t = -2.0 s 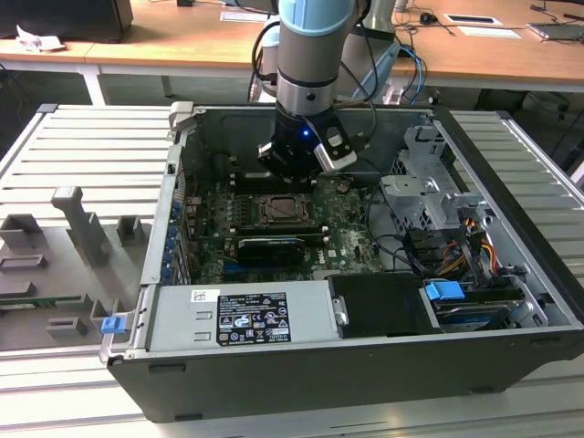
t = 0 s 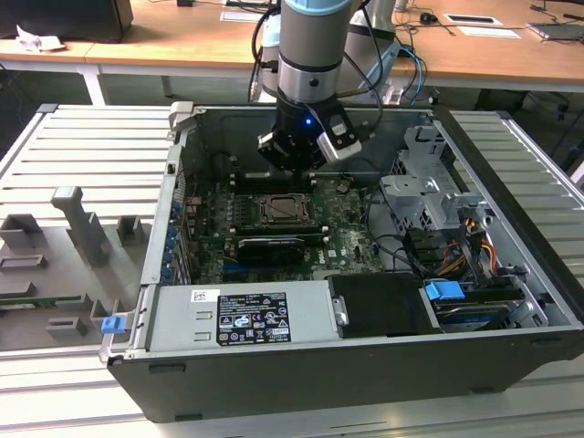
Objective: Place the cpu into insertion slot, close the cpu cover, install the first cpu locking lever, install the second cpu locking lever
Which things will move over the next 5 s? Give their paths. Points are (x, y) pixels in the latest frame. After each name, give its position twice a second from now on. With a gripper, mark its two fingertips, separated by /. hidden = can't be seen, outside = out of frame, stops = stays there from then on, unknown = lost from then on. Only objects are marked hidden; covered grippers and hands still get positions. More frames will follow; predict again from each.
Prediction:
gripper: (295, 188)/(295, 188) (295, 190)/(295, 190) (296, 185)/(295, 185) (296, 184)/(296, 184) (296, 186)/(296, 186) (296, 189)/(295, 189) (296, 196)/(296, 196) (297, 202)/(297, 202) (298, 209)/(298, 209) (294, 216)/(293, 216) (293, 217)/(293, 217)

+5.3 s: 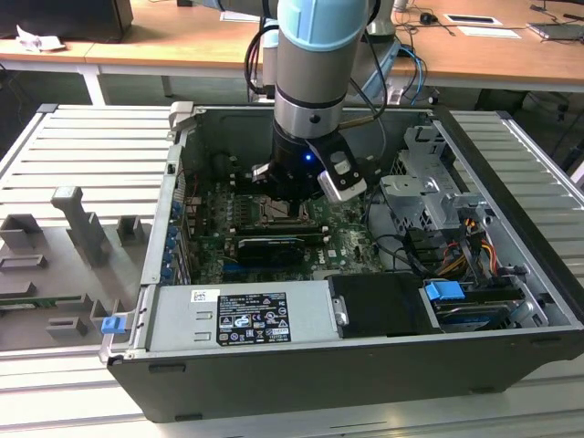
thin metal CPU locking lever: (282, 212) (282, 212) (282, 213) (282, 213) (282, 215) (281, 218) (280, 221) stops
gripper: (293, 218)/(293, 218) (291, 219)/(291, 219) (289, 220)/(289, 220) (288, 221)/(287, 221) (286, 222)/(286, 222) (277, 223)/(277, 223) (271, 227)/(271, 227) (268, 231)/(267, 231) (262, 229)/(262, 229) stops

